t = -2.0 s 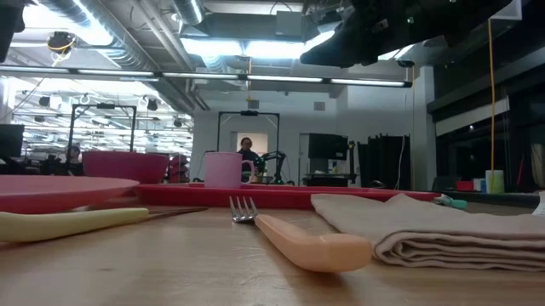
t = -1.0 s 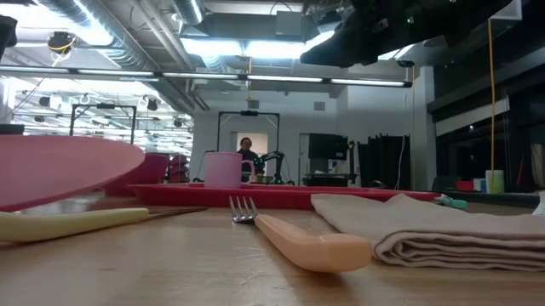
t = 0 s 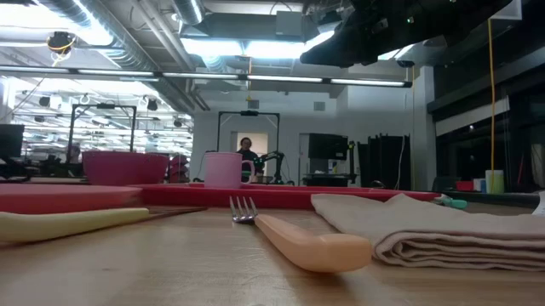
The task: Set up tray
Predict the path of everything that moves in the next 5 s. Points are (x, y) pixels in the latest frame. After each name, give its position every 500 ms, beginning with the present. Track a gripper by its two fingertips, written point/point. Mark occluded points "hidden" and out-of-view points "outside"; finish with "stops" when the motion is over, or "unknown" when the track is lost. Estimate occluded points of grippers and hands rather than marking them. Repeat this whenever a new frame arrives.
robot's right gripper: (301, 58)/(300, 59) (301, 58)/(300, 59) (301, 59)/(301, 60) (301, 58)/(300, 59) (302, 60)/(301, 61) (310, 79)/(309, 79) (308, 74)/(307, 75) stops

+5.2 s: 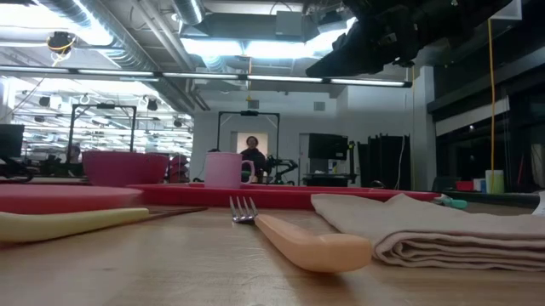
red plate: (47, 199) (50, 174) (65, 145) (95, 108) (142, 54) (198, 13) (212, 48) (225, 86) (231, 128) (225, 162) (225, 168)
robot's left gripper: outside outside outside outside outside outside outside (180, 61)/(180, 61) (198, 105)/(198, 105) (206, 140)/(206, 140) (209, 153)/(209, 153)
robot's right gripper: (307, 73)/(306, 73) (307, 73)/(306, 73) (307, 73)/(306, 73) (307, 73)/(306, 74) (307, 73)/(307, 73) (306, 58)/(306, 59) (328, 9)/(327, 10) (327, 18)/(326, 18) (327, 23)/(327, 23) (325, 23)/(325, 24) (319, 42)/(319, 43)

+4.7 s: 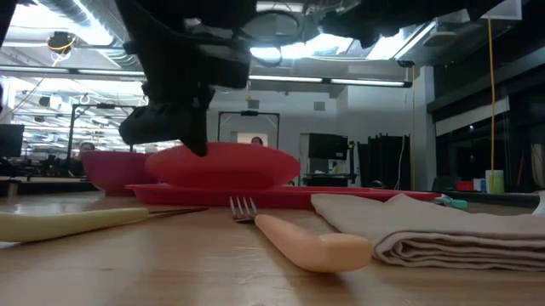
red plate: (222, 167) (227, 170) (224, 174) (224, 178) (224, 188) stops
robot's left gripper: (204, 150)/(204, 150) (209, 158)/(209, 158) (204, 165)/(204, 165) (203, 166)/(200, 170) (208, 147)/(203, 153) (172, 88)/(169, 92) (134, 103)/(131, 105) (131, 107)/(130, 107) (132, 123)/(133, 124) (130, 144)/(130, 146) (128, 155)/(127, 156)
robot's right gripper: (324, 30)/(323, 31) (315, 53)/(314, 54) (312, 53)/(312, 54) (313, 56)/(313, 57) (313, 56)/(313, 56) (315, 59)/(315, 60) (313, 52)/(313, 53) (311, 54)/(311, 55) (315, 62)/(314, 63) stops

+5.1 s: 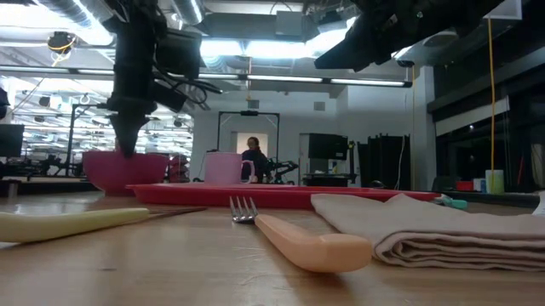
dark pink bowl: (125, 173) (125, 173) (126, 163) (126, 152) (151, 119) (181, 80) (217, 82) (226, 109) (223, 145) (223, 156) (224, 158)
robot's left gripper: (129, 155)/(129, 156) (133, 156)/(133, 157) (133, 156)/(133, 156) (124, 139)/(124, 139) (140, 95)/(140, 95) (161, 61)/(161, 61) (191, 62)/(191, 61) (209, 82)/(209, 82) (209, 121)/(209, 121) (212, 134)/(211, 134) (213, 136)/(213, 136)
robot's right gripper: (316, 65)/(315, 66) (316, 65)/(315, 66) (316, 65)/(315, 66) (317, 66)/(316, 67) (317, 65)/(316, 66) (320, 57)/(319, 58) (317, 51)/(316, 52) (319, 54)/(318, 55) (320, 57)/(319, 58) stops

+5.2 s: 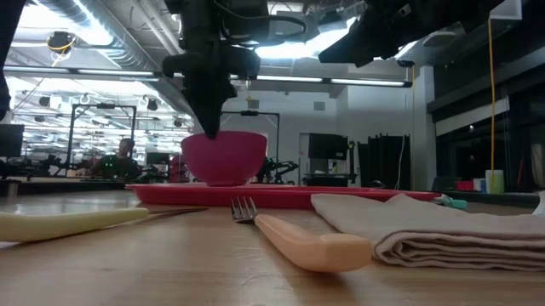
robot's left gripper: (213, 136)/(212, 136) (211, 141)/(211, 141) (212, 143)/(211, 143) (214, 143)/(212, 143) (224, 133)/(221, 133) (206, 103)/(203, 101) (205, 55)/(205, 55) (198, 64)/(198, 64) (208, 53)/(208, 53) stops
robot's right gripper: (320, 58)/(319, 59) (320, 58)/(319, 59) (320, 58)/(319, 59) (321, 59)/(320, 60) (322, 62)/(321, 63) (324, 66)/(323, 67) (328, 73)/(327, 74) (336, 69)/(336, 70) (402, 28)/(401, 29) (525, 1)/(521, 3) outside

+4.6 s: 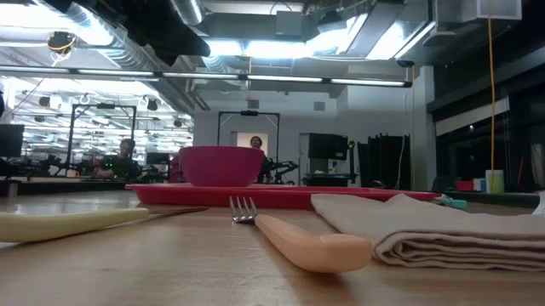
robot's right gripper: outside outside outside outside outside outside outside outside/(530, 205) outside/(519, 211) outside/(502, 204) outside/(491, 210)

